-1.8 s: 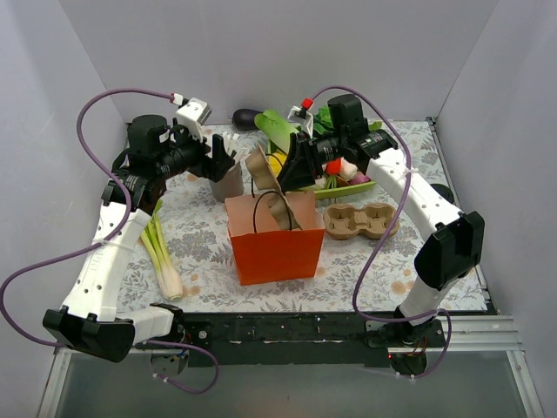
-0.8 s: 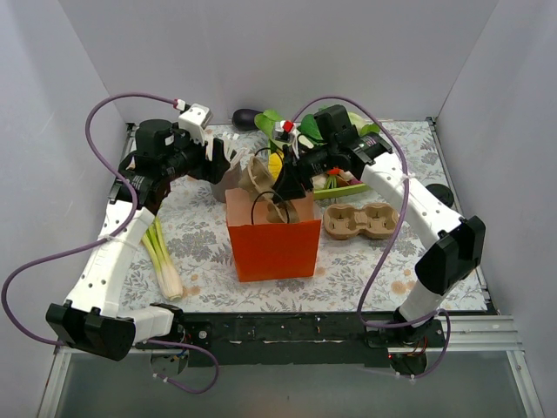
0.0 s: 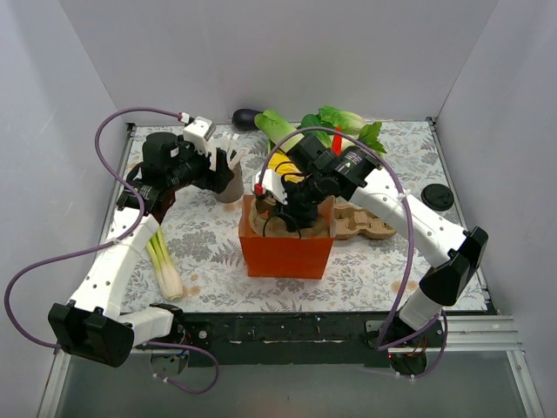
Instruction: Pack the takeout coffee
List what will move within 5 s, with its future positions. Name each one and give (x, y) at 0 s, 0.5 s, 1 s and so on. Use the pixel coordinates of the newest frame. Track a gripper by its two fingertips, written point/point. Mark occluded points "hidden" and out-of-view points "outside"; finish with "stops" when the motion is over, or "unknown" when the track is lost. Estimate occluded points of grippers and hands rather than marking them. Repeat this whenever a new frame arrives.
orange paper bag: (286, 237) (307, 247) (322, 250) (326, 250) (326, 252) (326, 252) (328, 252) (331, 252) (332, 253) (336, 255) (340, 256)
brown cardboard cup carrier: (287, 224) (307, 234) (321, 240) (325, 240) (325, 242) (326, 242) (327, 246) (328, 249) (329, 251) (333, 256) hidden
robot's left gripper: (211, 164)/(234, 173) (218, 172)/(239, 181) (221, 175)/(242, 184) (237, 175)/(253, 185) (266, 187)/(276, 196) (276, 186)/(285, 198) (270, 193)/(280, 206) stops
robot's right gripper: (288, 229)/(288, 219) (310, 245)/(309, 235) (319, 246)/(318, 236) (320, 246)/(320, 235) (321, 244)/(321, 233) (321, 243)/(321, 232) (325, 247)/(325, 237) (330, 252)/(329, 241) (330, 256)/(329, 246) (328, 250)/(327, 240) (335, 258)/(334, 248)

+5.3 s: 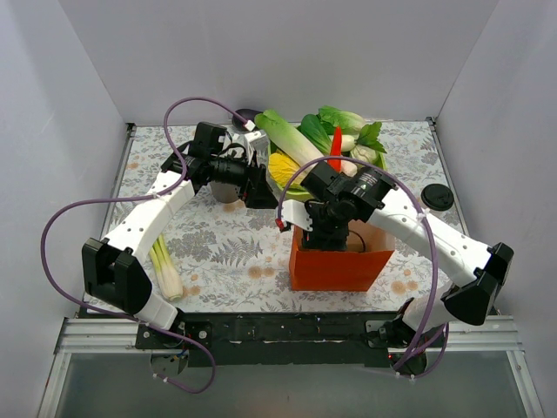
orange paper bag: (339, 254) (341, 251) (343, 248) (345, 246) (346, 246) (330, 241) (287, 230) (266, 216) (263, 218) (276, 226) (287, 234)
brown cardboard cup carrier: hidden hidden hidden hidden hidden hidden (278, 239) (259, 218) (257, 213) (273, 227) (288, 241)
robot's left gripper: (273, 192)/(281, 206) (287, 171)/(292, 187) (319, 182)/(321, 199) (328, 200)/(329, 207) (328, 196)/(329, 207) (330, 203)/(330, 204) (277, 200)/(278, 201) (244, 190)/(245, 192) (238, 205)/(239, 206) (240, 205)/(241, 207) (259, 205)/(260, 206)
robot's right gripper: (328, 251)/(326, 230) (327, 238)/(327, 211) (344, 189)/(354, 158) (367, 148)/(387, 123) (370, 141)/(392, 120) (372, 141)/(392, 124) (360, 153)/(377, 137) (353, 160)/(369, 146) (352, 167)/(367, 154) (353, 175)/(370, 160) (360, 165)/(376, 151)

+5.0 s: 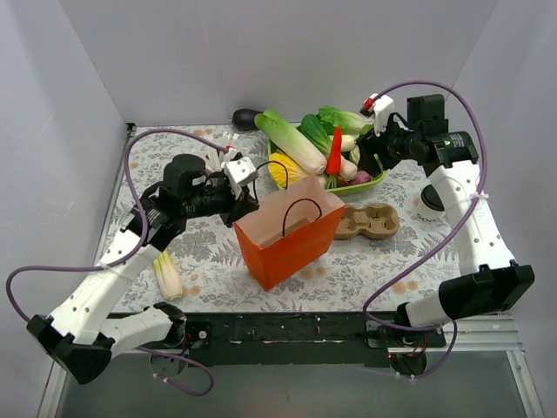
orange paper bag: (288, 233) (274, 239) stops
white coffee cup with black lid: (433, 203) (433, 203) (433, 203) (433, 203) (433, 203) (433, 203) (433, 203) (430, 195) (416, 159) (381, 154) (317, 192)
robot's left gripper: (259, 204)/(259, 206) (251, 194)/(265, 211) (253, 197)/(266, 214) (252, 197)/(266, 214) (251, 198)/(265, 215) (251, 198)/(265, 215) (251, 198)/(264, 214) (251, 197)/(264, 214) (253, 190)/(267, 208) (251, 168)/(267, 191) (241, 191)/(257, 210)
robot's right gripper: (359, 166)/(375, 151) (411, 171)/(434, 160) (424, 193)/(449, 183) (427, 194)/(451, 182) (425, 198)/(448, 188) (428, 199)/(450, 189) (429, 200)/(449, 191) (429, 200)/(449, 191) (436, 162)/(462, 151) (370, 144)/(383, 122) (341, 203)/(342, 172)

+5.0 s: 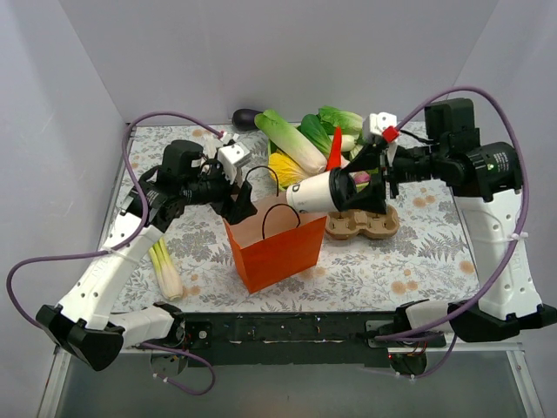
orange paper bag: (275, 239) (275, 236) (276, 221) (279, 230) (285, 243) stops
brown cardboard cup carrier: hidden hidden (275, 228) (276, 234) (281, 244) stops
white coffee cup with black lid: (317, 192) (301, 203) (279, 208) (284, 221) (297, 239) hidden hidden hidden hidden hidden hidden
robot's left gripper: (241, 191)/(257, 209) (250, 205)/(251, 206) (255, 189)/(256, 190) (251, 186)/(260, 199) (243, 187)/(255, 206) (246, 191)/(258, 208) (245, 195)/(258, 212) (245, 199)/(258, 215) (247, 200)/(259, 216) (246, 208)/(258, 222) (244, 213)/(256, 227)
robot's right gripper: (341, 203)/(343, 171) (326, 209)/(325, 180) (299, 215)/(294, 184) (291, 233)/(278, 204) (326, 248)/(312, 220) (319, 242)/(302, 218) (321, 239)/(308, 213) (314, 233)/(302, 207) (315, 235)/(299, 212) (315, 236)/(298, 214) (313, 239)/(294, 219)

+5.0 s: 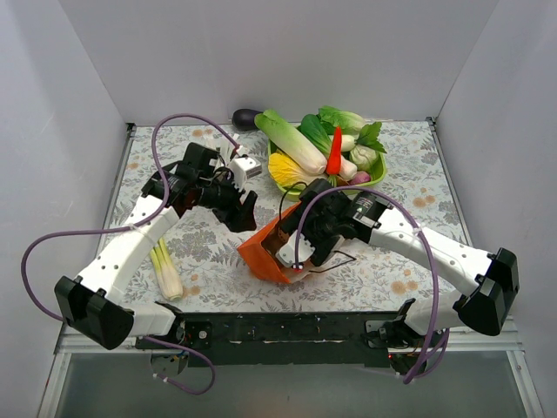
orange paper bag: (285, 244) (285, 243) (283, 243) (280, 242) (278, 241) (278, 241) (278, 237) (275, 233) (273, 231) (277, 235) (280, 238)
brown cardboard cup carrier: (285, 246) (284, 246) (282, 245) (280, 244) (278, 243) (278, 243) (278, 240) (276, 237) (274, 235) hidden hidden
robot's left gripper: (244, 213)/(256, 227) (244, 206)/(257, 220) (240, 213)/(251, 229) (207, 190)/(221, 206) (219, 192)/(232, 207) (222, 195)/(235, 208) (224, 192)/(236, 205) (227, 192)/(238, 204) (231, 190)/(242, 202) stops
robot's right gripper: (313, 239)/(294, 218) (313, 235)/(293, 217) (312, 234)/(294, 213) (297, 234)/(283, 210) (308, 234)/(291, 212) (307, 232)/(289, 212) (309, 229)/(291, 209) (302, 224)/(284, 205) (307, 231)/(289, 212) (312, 239)/(297, 218) (314, 240)/(300, 219)

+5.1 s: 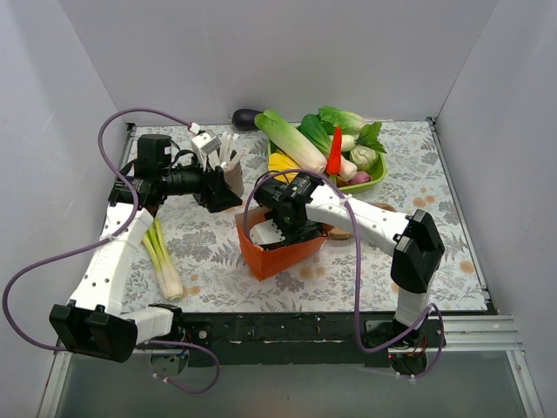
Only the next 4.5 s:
orange paper bag: (280, 239) (281, 238) (282, 236) (286, 233) (288, 227) (286, 228) (285, 227) stops

